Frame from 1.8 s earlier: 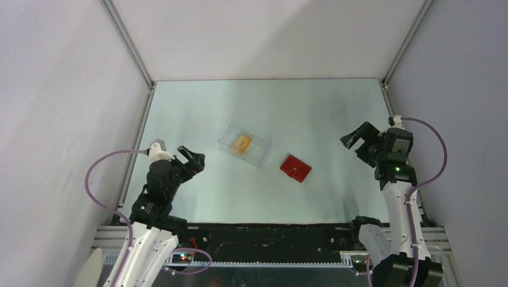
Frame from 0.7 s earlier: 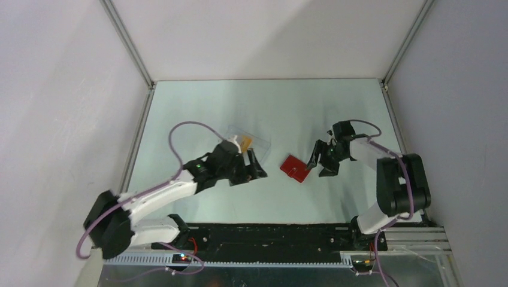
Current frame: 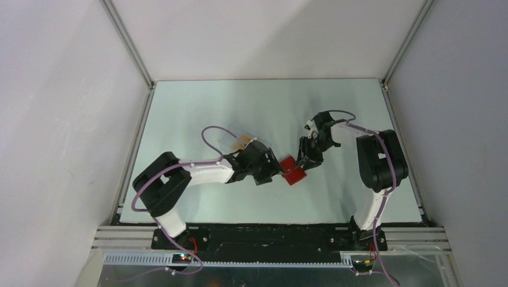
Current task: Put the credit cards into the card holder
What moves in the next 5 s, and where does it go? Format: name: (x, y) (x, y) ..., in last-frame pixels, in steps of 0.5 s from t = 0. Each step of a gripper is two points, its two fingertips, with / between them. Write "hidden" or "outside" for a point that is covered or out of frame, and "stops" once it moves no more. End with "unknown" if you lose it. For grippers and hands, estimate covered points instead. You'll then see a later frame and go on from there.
red card holder: (292, 170) (287, 172) (288, 172) (289, 174) (288, 178) (286, 179) (282, 184) (280, 186) (280, 185) (281, 184) (283, 174)
robot's left gripper: (272, 179)/(285, 172) (275, 180)/(285, 173) (280, 179)/(280, 179) (281, 182)/(281, 182) (282, 185)/(282, 185) (283, 180)/(283, 180) (279, 182)/(280, 182) (262, 193)/(273, 185) (270, 184)/(279, 179) (273, 182)/(273, 182) (274, 166)/(274, 166)
robot's right gripper: (296, 167)/(302, 169) (288, 176)/(294, 179) (290, 170)/(296, 174) (296, 172)/(305, 179) (291, 174)/(297, 181) (289, 170)/(294, 179) (291, 168)/(296, 178) (291, 180)/(297, 187) (283, 178)/(289, 183) (283, 176)/(290, 183) (289, 167)/(298, 175)

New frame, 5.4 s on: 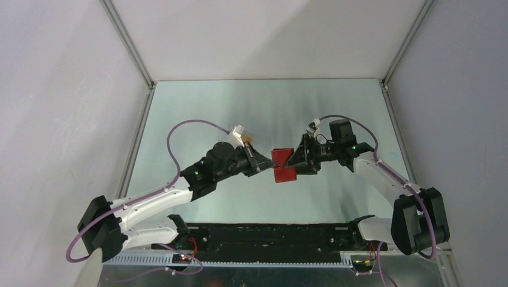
red card holder: (284, 165) (284, 161) (288, 157) (288, 158) (288, 159) (287, 159) (285, 161) (277, 165) (268, 166) (267, 159) (275, 154)
robot's left gripper: (275, 163)/(275, 163) (258, 160)/(269, 154) (268, 164)/(282, 162) (272, 161)/(282, 158) (269, 156)/(273, 155) (267, 157)/(271, 156) (271, 157)/(271, 157) (262, 152)/(262, 152) (265, 149)/(265, 149) (267, 144)/(267, 144) (266, 132)/(266, 132)
robot's right gripper: (284, 166)/(290, 172) (289, 163)/(289, 163) (291, 162)/(291, 162) (291, 161)/(291, 161) (291, 163)/(291, 163) (291, 164)/(291, 164) (291, 164)/(291, 164) (288, 161)/(297, 170) (288, 162)/(298, 171) (297, 161)/(305, 172) (300, 162)/(305, 173)

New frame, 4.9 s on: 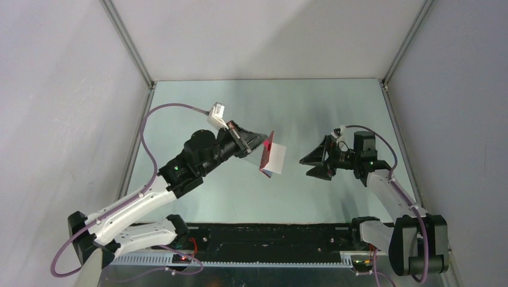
red card holder: (272, 155) (282, 149) (290, 146) (289, 143) (288, 138) (293, 138) (292, 136) (293, 136) (285, 139) (289, 144) (295, 163)
robot's left gripper: (266, 135)/(266, 135) (269, 124)/(269, 124) (280, 121)/(280, 121) (282, 120)/(282, 120) (285, 112)/(285, 112) (286, 112)/(286, 112) (288, 111)/(288, 111) (289, 111)/(289, 111) (288, 124)/(288, 124) (287, 133)/(287, 133) (293, 153)/(293, 153)
robot's right gripper: (300, 161)/(306, 172) (294, 157)/(297, 167) (287, 150)/(286, 158) (303, 146)/(302, 154) (304, 148)/(303, 156) (295, 149)/(292, 156) (293, 145)/(287, 151) (292, 141)/(286, 146) (291, 142)/(291, 142) (294, 145)/(294, 145) (307, 160)/(307, 160)

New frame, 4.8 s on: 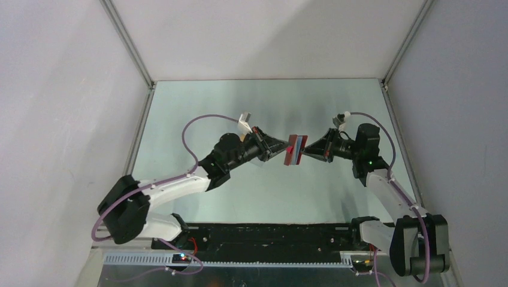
red card holder: (295, 150) (295, 175) (296, 184) (297, 186) (297, 185) (295, 183) (294, 182) (291, 182) (287, 182) (286, 182) (281, 183)
robot's left gripper: (290, 144)/(290, 144) (295, 161)/(295, 161) (294, 170)/(294, 170) (292, 171)/(292, 171) (283, 170)/(283, 170) (276, 170)/(276, 170) (273, 171)/(273, 171) (273, 172)/(273, 172) (274, 173)/(274, 173) (265, 177)/(268, 173) (256, 173)/(264, 166)
robot's right gripper: (301, 150)/(301, 150) (312, 162)/(315, 166) (305, 168)/(313, 175) (299, 176)/(306, 182) (304, 168)/(312, 175) (295, 179)/(302, 185) (296, 175)/(304, 181) (292, 180)/(299, 185) (286, 171)/(289, 173) (278, 171)/(282, 174) (267, 173)/(271, 176)

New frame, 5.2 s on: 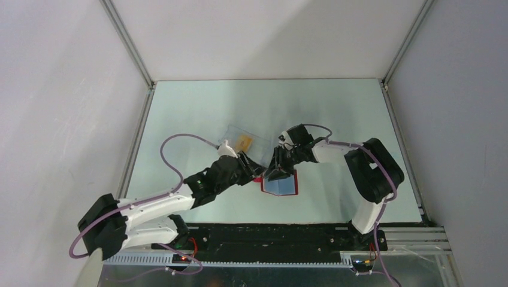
clear plastic tray: (245, 146) (245, 146) (245, 146) (245, 146) (245, 146) (245, 146) (245, 146) (245, 146) (255, 144) (278, 145) (287, 149)
orange credit card: (242, 144) (242, 144) (242, 144) (242, 144) (242, 144) (242, 144) (242, 144) (242, 144) (252, 144) (274, 145) (283, 149)
robot's left gripper: (258, 171)/(264, 167) (270, 180)/(271, 180) (264, 186)/(264, 186) (263, 185)/(263, 185) (263, 185)/(263, 185) (262, 184)/(262, 184) (264, 181)/(264, 181) (268, 179)/(268, 179) stops
robot's right gripper: (264, 177)/(268, 179) (261, 175)/(265, 178) (269, 177)/(274, 179) (277, 182)/(279, 183) (279, 183)/(279, 183) (278, 173)/(285, 175) (270, 155)/(280, 160) (267, 146)/(273, 148) (280, 141)/(281, 141) (303, 140)/(303, 140) (314, 141)/(323, 141)

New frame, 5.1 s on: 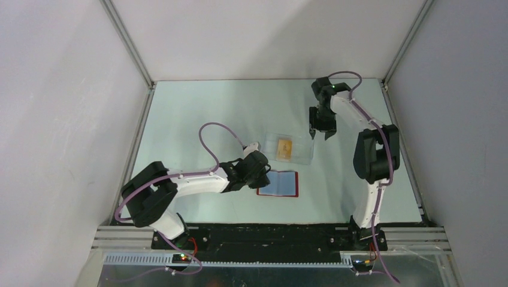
clear plastic tray: (288, 149) (288, 149) (288, 149) (288, 149) (290, 152) (299, 157) (307, 161) stops
orange credit card: (284, 149) (284, 149) (284, 149) (284, 149) (286, 151) (295, 156) (302, 160) stops
robot's left gripper: (269, 181)/(269, 181) (269, 173)/(269, 173) (261, 174)/(261, 174) (259, 175)/(259, 175) (258, 176)/(258, 176) (258, 177)/(258, 177) (259, 179)/(262, 178) (248, 176)/(258, 173) (241, 176)/(254, 172) (240, 181)/(251, 177) (245, 180)/(245, 180)
robot's right gripper: (314, 138)/(325, 139) (286, 141)/(298, 140) (265, 144)/(273, 143) (259, 151)/(266, 150) (264, 155)/(265, 154) (276, 162)/(277, 162) (278, 162)/(287, 158) (281, 160)/(294, 157) stops

